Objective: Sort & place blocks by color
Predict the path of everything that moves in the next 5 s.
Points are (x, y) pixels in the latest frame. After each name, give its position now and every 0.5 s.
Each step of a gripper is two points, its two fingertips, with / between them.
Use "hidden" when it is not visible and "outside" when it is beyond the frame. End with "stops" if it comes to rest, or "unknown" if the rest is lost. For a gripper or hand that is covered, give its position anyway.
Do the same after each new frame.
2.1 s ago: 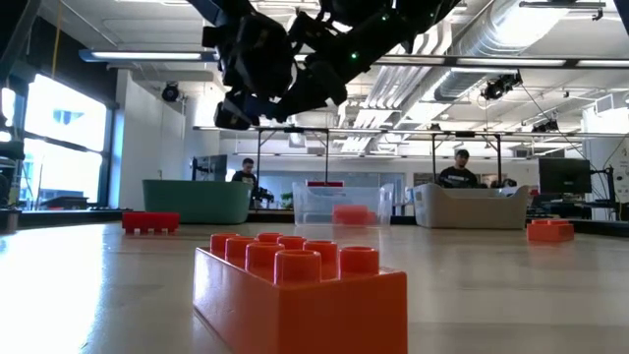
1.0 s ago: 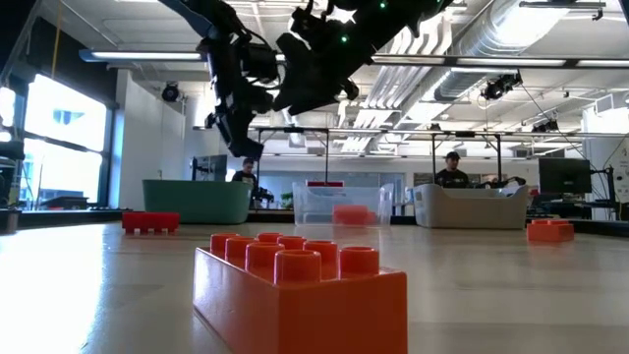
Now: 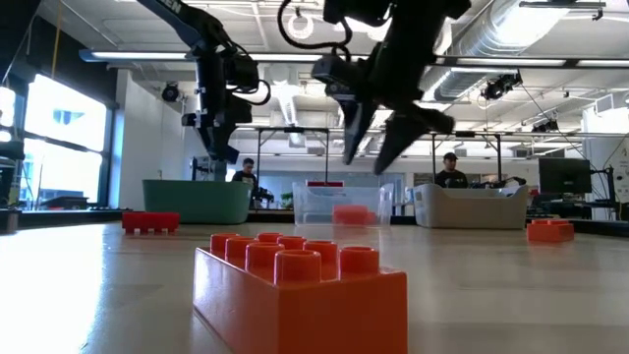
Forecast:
robot's right gripper: (348, 165)/(375, 174) (442, 176)/(475, 174) (521, 172)/(558, 159) (567, 152)/(608, 139) outside outside outside outside outside outside outside

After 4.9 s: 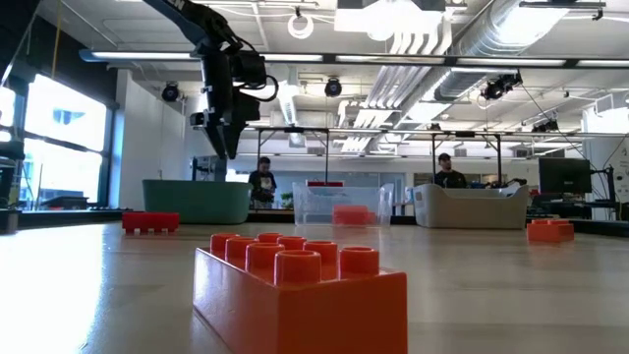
orange brick: hidden hidden (428, 143) (368, 169) (355, 162) (352, 162) (348, 177) (343, 195) (338, 213) stops
robot's left gripper: (221, 155)/(230, 156) (225, 155)/(234, 156) (237, 154)/(245, 154) (234, 155)/(241, 154) (210, 155)/(219, 155) (198, 153)/(207, 152) (195, 149)/(202, 151) (190, 148)/(199, 152) (183, 150)/(195, 149) (171, 162)/(179, 161) (145, 185)/(149, 185)
robot's right gripper: outside outside (421, 154)/(426, 158) (364, 177)/(367, 177) (352, 168)/(352, 168) (344, 158)/(346, 158) (348, 180)/(351, 179) (350, 181)/(354, 179) (355, 183)/(359, 181) (361, 185)/(367, 185) (346, 162)/(353, 164)

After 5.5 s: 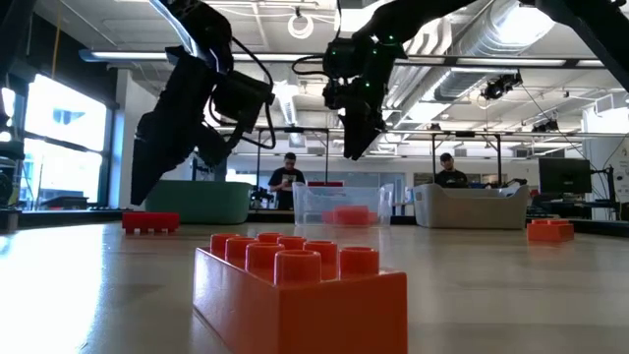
red brick: (150, 222) (150, 222) (149, 222) (170, 184) (208, 132) (251, 68) (275, 24) (283, 9) (287, 4) stops
robot's left gripper: (140, 205)/(141, 205) (141, 226)/(143, 229) (140, 226)/(139, 227) (164, 198)/(163, 190) (207, 150)/(206, 140) (252, 94)/(250, 82) (284, 33)/(283, 21) (290, 24)/(289, 13) (293, 13)/(293, 2) outside (295, 7)/outside
robot's right gripper: (346, 158)/(353, 160) (346, 157)/(353, 159) (355, 154)/(362, 160) (331, 83)/(336, 99) (337, 7)/(341, 30) outside/(338, 11) outside/(309, 3) outside/(298, 3) outside outside outside

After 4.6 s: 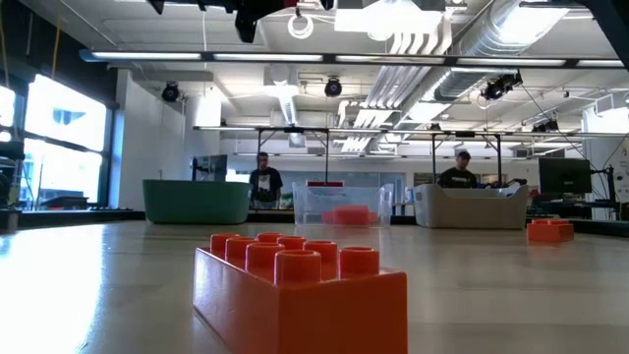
red brick: (290, 1) (291, 4) (340, 51) (386, 101) (432, 152) hidden hidden hidden hidden hidden hidden
robot's left gripper: outside (294, 13)/outside (276, 65)/(283, 53) (270, 75)/(277, 64) (262, 85)/(270, 77) (260, 87)/(268, 79) stops
robot's right gripper: outside outside (324, 47)/(326, 52) (370, 117)/(373, 119) (423, 161)/(428, 161) (453, 189)/(462, 188) (454, 188)/(468, 190) (461, 151)/(470, 159) (549, 171)/(538, 181) (577, 206)/(544, 209) (578, 235)/(541, 233)

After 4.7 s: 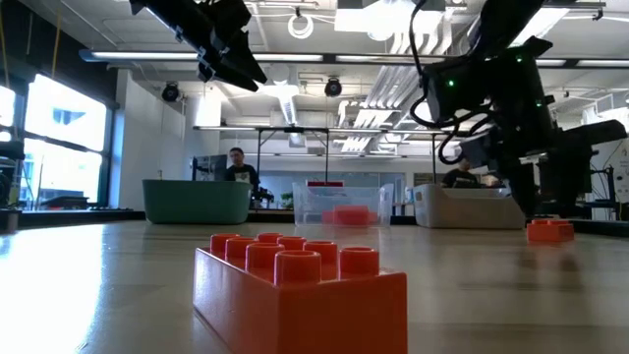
orange brick: (550, 231) (550, 231) (460, 192) (394, 170) (373, 172) (361, 184) (362, 212) (362, 217) stops
robot's left gripper: (258, 88)/(266, 82) (258, 88)/(266, 82) (258, 88)/(266, 82) (258, 89)/(266, 82) (257, 89)/(267, 81) (257, 89)/(267, 81) (258, 89)/(267, 81) (260, 89)/(267, 78) (270, 53)/(264, 33) outside outside
robot's right gripper: (568, 217)/(534, 217) (569, 237)/(539, 233) (486, 210)/(477, 209) (350, 126)/(353, 127) (346, 150)/(353, 151) (354, 173)/(363, 174) (344, 164)/(358, 170) (351, 152)/(368, 161) (375, 159)/(395, 164) stops

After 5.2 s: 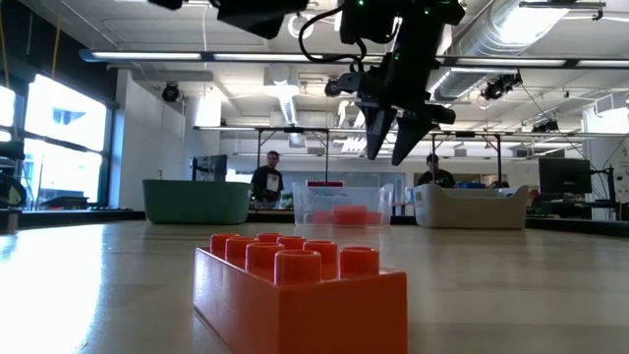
orange eight-stud brick: (300, 300) (300, 300) (300, 300) (308, 301) (327, 303) (371, 304) (362, 300) (351, 257) (357, 192) (348, 162) (340, 156)
robot's left gripper: (332, 16)/outside (349, 120)/(279, 114) (351, 185)/(267, 203) (352, 206)/(278, 234) (383, 240)/(303, 284) (385, 270)/(304, 320) (366, 299)/(320, 325) (349, 256)/(330, 261) (350, 193)/(346, 196) (327, 157)/(329, 159) (322, 155)/(326, 157)
robot's right gripper: (372, 160)/(393, 165) (371, 159)/(393, 165) (368, 158)/(390, 164) (361, 155)/(382, 162) (361, 156)/(383, 162) (361, 156)/(383, 162) (360, 155)/(382, 162) (361, 142)/(382, 149) (381, 101)/(401, 111) (422, 95)/(448, 104) (454, 90)/(490, 101)

